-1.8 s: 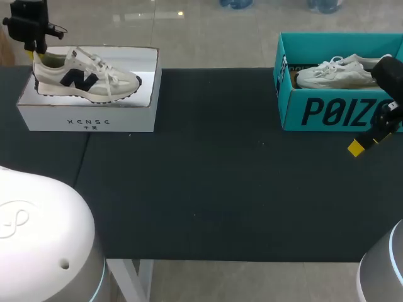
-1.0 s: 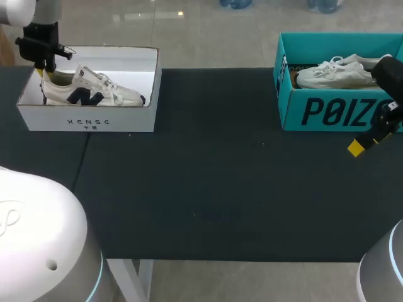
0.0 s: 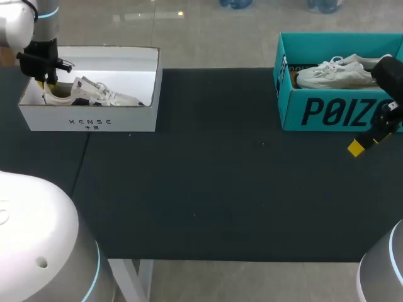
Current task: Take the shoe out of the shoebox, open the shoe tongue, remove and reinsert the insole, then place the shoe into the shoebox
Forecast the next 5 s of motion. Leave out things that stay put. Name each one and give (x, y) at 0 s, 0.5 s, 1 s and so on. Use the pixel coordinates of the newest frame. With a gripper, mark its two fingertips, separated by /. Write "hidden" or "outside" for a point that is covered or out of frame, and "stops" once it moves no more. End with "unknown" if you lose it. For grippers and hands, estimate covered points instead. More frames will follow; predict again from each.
left gripper: (43, 89)/(51, 91) (30, 73)/(58, 78) (27, 76)/(60, 83) (32, 81)/(66, 88) (36, 84)/(71, 91) stops
right gripper: (351, 153)/(375, 142) (351, 153)/(375, 142) (351, 153)/(375, 142) (353, 153)/(377, 141) (365, 141)/(387, 131) (391, 108)/(402, 101) (391, 94)/(402, 89) (389, 91)/(402, 86) (395, 80)/(402, 77) (401, 71)/(402, 69) (395, 58)/(402, 58)

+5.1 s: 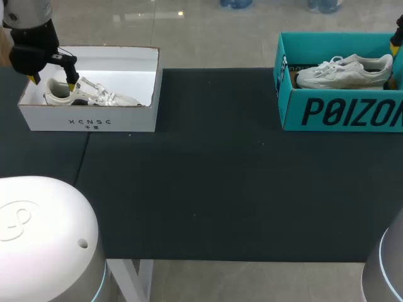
right gripper: (393, 55)/(402, 55) (389, 53)/(402, 54) (382, 57)/(402, 57) (377, 60)/(402, 60) (378, 61)/(402, 62) (375, 63)/(402, 64) (373, 66)/(402, 66) (372, 68)/(402, 69) (378, 69)/(395, 68) (373, 69)/(401, 69) (379, 67)/(398, 67)

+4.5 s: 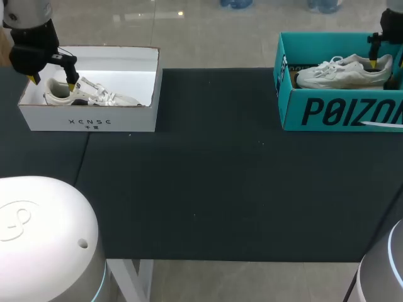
plain white sneaker: (345, 74) (345, 74) (346, 75) (347, 74) (350, 69) (351, 64) (356, 40) (343, 33) (326, 40) (314, 40) (278, 49)
right gripper: (373, 69)/(401, 69) (379, 67)/(398, 67) (384, 65)/(396, 65) (389, 60)/(394, 60) (392, 50)/(397, 50) (395, 44)/(401, 44) (402, 18)/(402, 18) (392, 7)/(399, 7) (377, 10)/(383, 10) (365, 6)/(372, 6) (332, 15)/(339, 15)

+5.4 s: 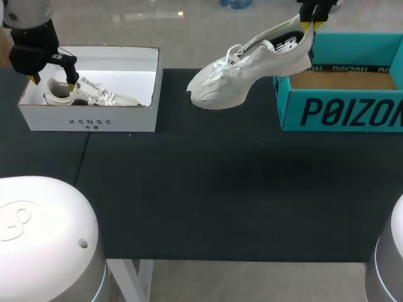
plain white sneaker: (251, 65) (241, 75) (241, 74) (241, 74) (237, 79) (239, 87) (240, 89) (240, 90) (242, 91) (242, 95) (239, 109)
right gripper: (306, 31)/(313, 31) (297, 40)/(303, 40) (298, 40)/(305, 40) (298, 41)/(305, 41) (295, 51)/(303, 53) (296, 61)/(305, 63) (297, 62)/(305, 65) (297, 66)/(306, 69) (302, 73)/(311, 77) (306, 77)/(314, 81) (303, 92)/(311, 95)

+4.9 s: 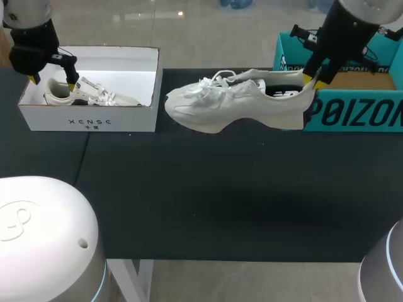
plain white sneaker: (240, 102) (234, 136) (231, 165) (232, 191) (231, 201) stops
right gripper: (305, 85)/(313, 89) (295, 119)/(303, 122) (288, 150)/(295, 152) (283, 178)/(291, 181) (281, 192)/(288, 195) (276, 192)/(289, 198) (261, 166)/(297, 184) (263, 165)/(299, 183) (265, 164)/(302, 182) (271, 178)/(309, 184) (281, 194)/(315, 186)

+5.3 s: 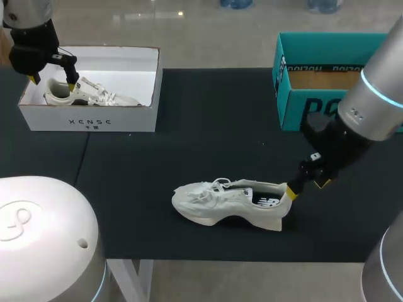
right gripper: (290, 198)/(317, 186) (294, 209)/(316, 196) (297, 217)/(314, 200) (300, 219)/(311, 198) (303, 221)/(309, 195) (294, 229)/(295, 194) (300, 233)/(298, 195) (306, 234)/(306, 196) (304, 230)/(306, 194) (303, 226)/(306, 192) (294, 219)/(296, 186)

